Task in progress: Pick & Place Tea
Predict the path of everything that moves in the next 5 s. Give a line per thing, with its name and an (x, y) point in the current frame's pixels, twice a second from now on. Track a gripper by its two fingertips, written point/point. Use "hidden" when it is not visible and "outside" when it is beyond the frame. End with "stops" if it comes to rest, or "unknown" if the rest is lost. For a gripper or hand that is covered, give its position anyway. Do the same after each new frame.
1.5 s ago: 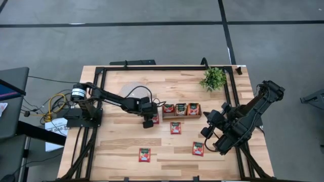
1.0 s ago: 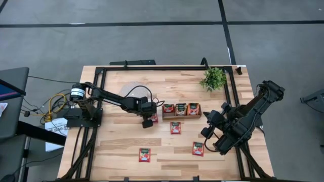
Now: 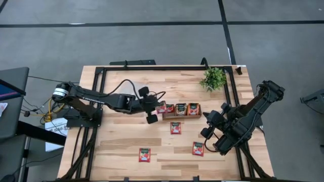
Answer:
red tea packet: (161, 108) (164, 109) (168, 109) (171, 110) (170, 110) stops
robot's left gripper: (159, 103)/(159, 103) (168, 102)/(168, 102) (168, 103)/(168, 103) (168, 105)/(168, 105) (168, 106)/(168, 106) (168, 106)/(168, 106) (168, 104)/(168, 107) (176, 117)/(176, 121) (177, 132)/(177, 136) (178, 130)/(178, 133) (172, 132)/(173, 135)

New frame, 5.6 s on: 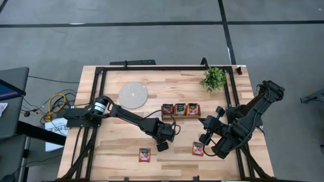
red tea packet: hidden (157, 134) (156, 134) (157, 133) (157, 133) (157, 132) (157, 132) (157, 131) (156, 131) (159, 124) (163, 116)
robot's left gripper: (161, 135)/(162, 139) (159, 126)/(160, 129) (150, 122)/(152, 126) (150, 121)/(153, 128) (149, 123)/(151, 130) (153, 123)/(154, 130) (153, 123)/(155, 130) (152, 126)/(154, 132) (150, 128)/(151, 131) (149, 125)/(149, 125) (150, 118)/(150, 118)

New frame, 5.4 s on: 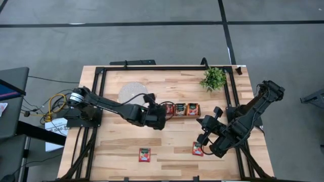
robot's left gripper: (161, 107)/(161, 107) (166, 104)/(166, 104) (168, 105)/(168, 105) (166, 106)/(166, 106) (165, 105)/(165, 105) (165, 104)/(165, 106) (167, 99)/(167, 103) (149, 117)/(149, 122) (148, 137)/(148, 143) (146, 147)/(146, 153) (144, 147)/(144, 152)
robot's right gripper: (197, 120)/(197, 120) (197, 120)/(197, 120) (197, 120)/(197, 120) (197, 120)/(197, 120) (197, 120)/(197, 120) (197, 120)/(197, 120) (196, 120)/(196, 120) (196, 121)/(196, 121) (197, 124)/(197, 124) stops

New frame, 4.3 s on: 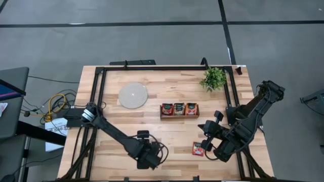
red tea packet: hidden hidden hidden (145, 155) (144, 155) hidden hidden hidden hidden (169, 110) (169, 110)
robot's left gripper: (146, 145)/(146, 150) (146, 147)/(147, 153) (146, 147)/(146, 152) (145, 148)/(145, 153) (145, 152)/(145, 152) (152, 138)/(152, 138) (166, 110)/(166, 110) (171, 105)/(171, 105) (169, 107)/(169, 107) stops

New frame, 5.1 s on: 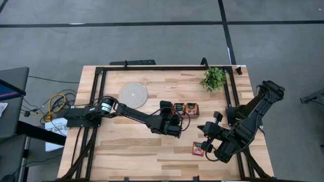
red tea packet: (198, 149) (198, 149) (198, 149) (198, 149) hidden hidden hidden hidden hidden (186, 138) (175, 132)
robot's left gripper: (170, 107)/(170, 108) (170, 103)/(170, 107) (158, 111)/(161, 116) (140, 120)/(143, 125) (127, 117)/(130, 120) (126, 115)/(128, 118) (126, 115)/(128, 118) (128, 116)/(130, 120) (135, 123)/(137, 127) (151, 122)/(153, 126) (162, 119)/(164, 123)
robot's right gripper: (198, 127)/(198, 127) (198, 128)/(198, 128) (205, 145)/(205, 145) (203, 151)/(203, 151) (198, 148)/(198, 144) (201, 149)/(202, 143) (201, 150)/(202, 145) (201, 148)/(202, 147) (202, 144)/(202, 144) (192, 135)/(192, 135) (176, 125)/(176, 125)

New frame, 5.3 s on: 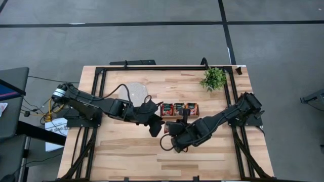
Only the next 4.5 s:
red tea packet: (169, 128) (167, 123) (167, 122) (166, 121) (167, 116) (169, 109) stops
robot's left gripper: (163, 118)/(165, 121) (164, 118)/(166, 121) (165, 117)/(167, 118) (165, 117)/(165, 117) (168, 114)/(168, 114) (170, 103)/(170, 103) stops
robot's right gripper: (174, 123)/(174, 123) (172, 120)/(172, 120) (171, 120)/(171, 120) (171, 119)/(172, 119) (187, 121)/(188, 116) (194, 133)/(195, 128) stops

